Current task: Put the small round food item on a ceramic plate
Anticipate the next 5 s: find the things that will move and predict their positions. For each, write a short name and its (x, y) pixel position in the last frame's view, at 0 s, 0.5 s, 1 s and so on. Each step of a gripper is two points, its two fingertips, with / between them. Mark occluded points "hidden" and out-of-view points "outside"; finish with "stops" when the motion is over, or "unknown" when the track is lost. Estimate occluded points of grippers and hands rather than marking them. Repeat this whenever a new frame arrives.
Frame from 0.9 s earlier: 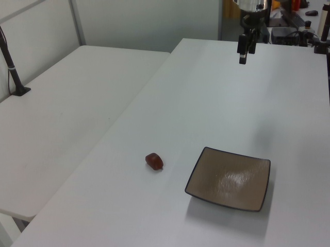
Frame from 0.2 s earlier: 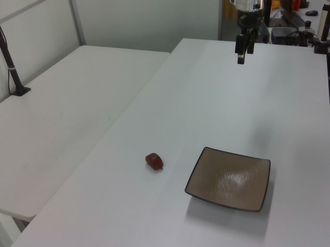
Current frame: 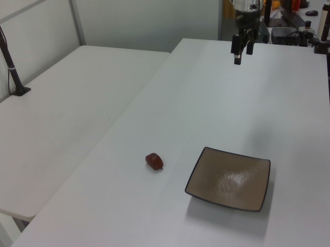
small reddish-brown food item: (154, 162) (154, 162) (154, 162) (154, 162) (154, 162) (154, 162) (156, 161) (156, 153) (172, 143) (200, 140) (233, 165)
gripper: (249, 56)/(238, 65) (231, 66)/(213, 72) (205, 91)/(185, 96) (181, 112)/(161, 115) (169, 131)/(149, 134) (164, 148)/(145, 154) (162, 158)/(147, 163) (155, 157)/(152, 158) (166, 141)/(164, 142) (197, 140)/(195, 142) (235, 165)/(232, 171)

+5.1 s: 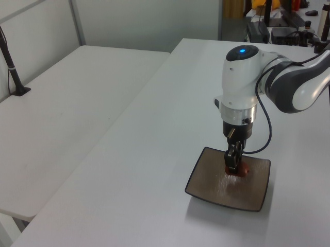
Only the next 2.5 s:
gripper: (237, 165)/(233, 173) (239, 156)/(230, 175) (242, 133)/(236, 152) (251, 93)/(245, 109) (260, 52)/(252, 62) (261, 39)/(253, 48)

